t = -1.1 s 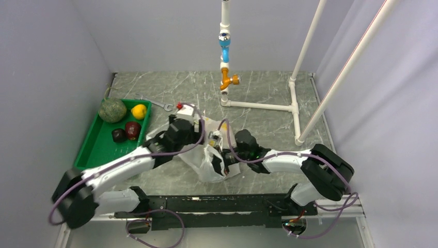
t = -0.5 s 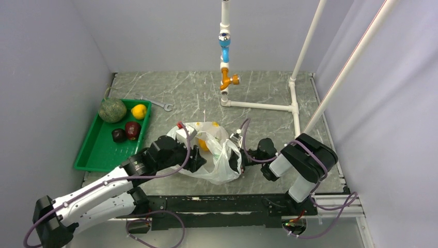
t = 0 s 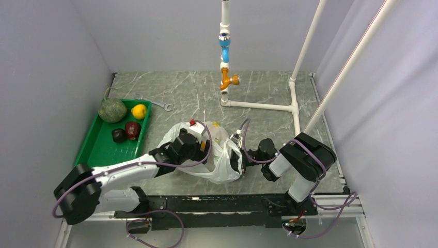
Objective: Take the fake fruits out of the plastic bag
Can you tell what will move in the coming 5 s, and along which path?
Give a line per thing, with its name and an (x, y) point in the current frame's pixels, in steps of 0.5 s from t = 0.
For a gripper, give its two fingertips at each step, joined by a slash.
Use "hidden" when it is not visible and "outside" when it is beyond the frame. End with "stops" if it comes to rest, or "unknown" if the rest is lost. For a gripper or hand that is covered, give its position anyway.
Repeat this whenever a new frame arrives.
white plastic bag with fruit print: (205, 152) (211, 146) (212, 140) (216, 140) (216, 140) (215, 140) (211, 145) (199, 147) (213, 139) (221, 141) (226, 144)
yellow-orange bell pepper: (204, 145) hidden hidden (205, 146) (185, 127) hidden hidden (92, 153) (97, 146) stops
robot's left gripper: (193, 144)/(209, 152) (210, 130)/(221, 135) (207, 127)/(216, 133) (195, 149)/(203, 155) (172, 131)/(184, 134) (120, 138)/(132, 134) (110, 155)/(128, 142) (112, 150)/(131, 137) (121, 145)/(141, 134) (126, 137)/(148, 131) (103, 124)/(127, 121)
robot's right gripper: (219, 175)/(219, 175) (218, 173)/(218, 173) (222, 165)/(223, 165) (227, 165)/(227, 165) (231, 166)/(231, 166) (231, 164)/(231, 164) (226, 170)/(226, 169) (219, 169)/(219, 169) (235, 156)/(236, 156) (238, 146)/(255, 143) (262, 116)/(283, 114)

